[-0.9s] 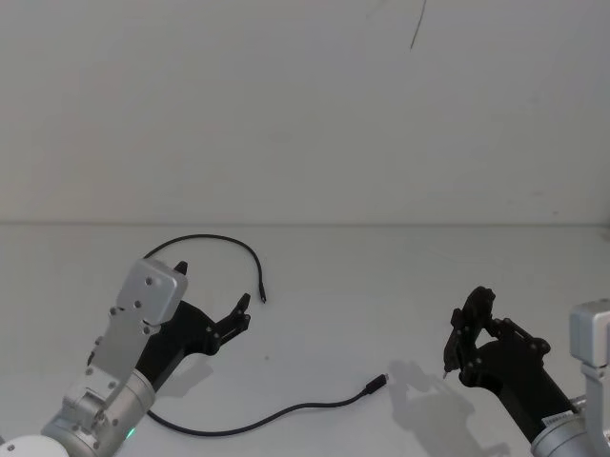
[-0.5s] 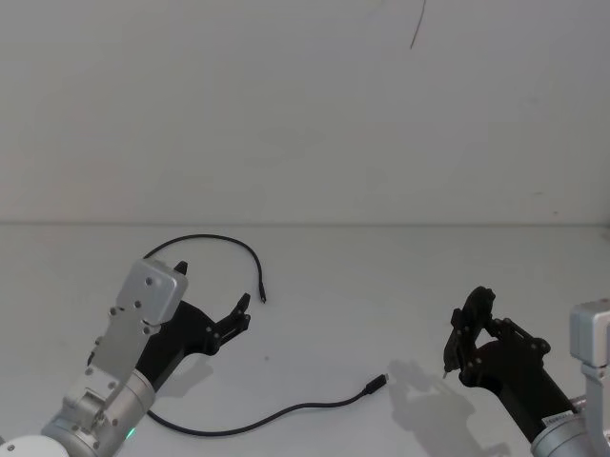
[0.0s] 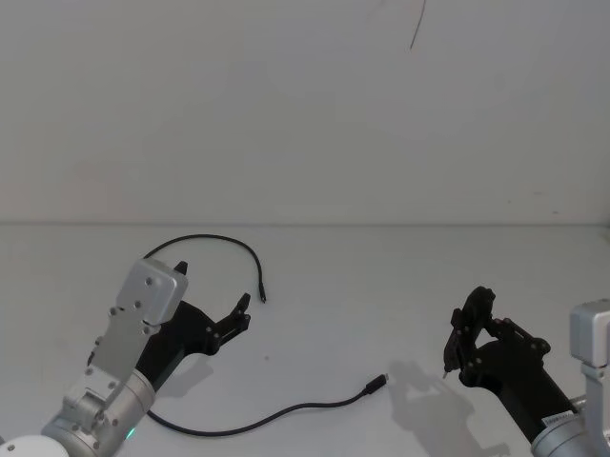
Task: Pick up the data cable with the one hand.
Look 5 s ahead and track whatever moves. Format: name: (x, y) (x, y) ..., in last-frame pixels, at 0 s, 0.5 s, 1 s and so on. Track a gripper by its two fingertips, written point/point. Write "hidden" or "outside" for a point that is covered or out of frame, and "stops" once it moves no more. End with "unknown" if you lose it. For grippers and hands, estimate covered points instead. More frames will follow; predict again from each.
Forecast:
robot's left gripper: (189, 262)/(248, 295) (189, 262)/(248, 295) (211, 275)/(266, 315) (236, 299)/(281, 351) (255, 324)/(284, 384) (265, 337)/(287, 399) (273, 351)/(294, 411) (277, 359)/(299, 417) (277, 362)/(301, 417) (276, 367)/(301, 417) (282, 379)/(295, 406)

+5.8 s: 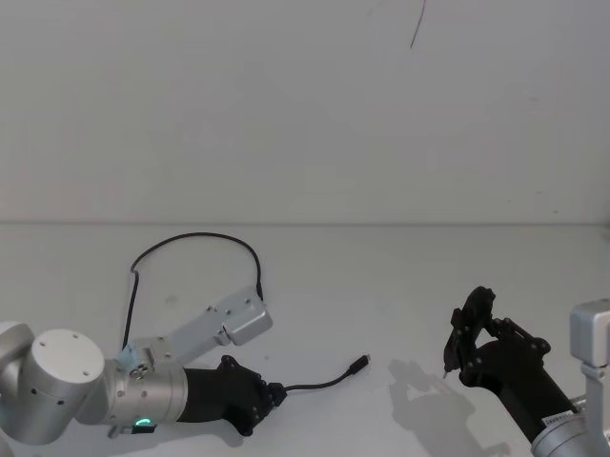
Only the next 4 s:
black data cable: (218, 334) (221, 328) (227, 312) (230, 307) stops
black electric screwdriver: (468, 328) (471, 310) (479, 271) (476, 244) (462, 234) (449, 225) (445, 221) stops
robot's left gripper: (284, 391)/(285, 394) (288, 374)/(289, 378) (288, 342)/(290, 347) (287, 332)/(289, 337) stops
robot's right gripper: (460, 317)/(477, 312) (462, 297)/(480, 293) (471, 258)/(489, 253) (467, 230)/(485, 225) (451, 218)/(469, 213) (441, 211)/(458, 207) (437, 208)/(454, 204) stops

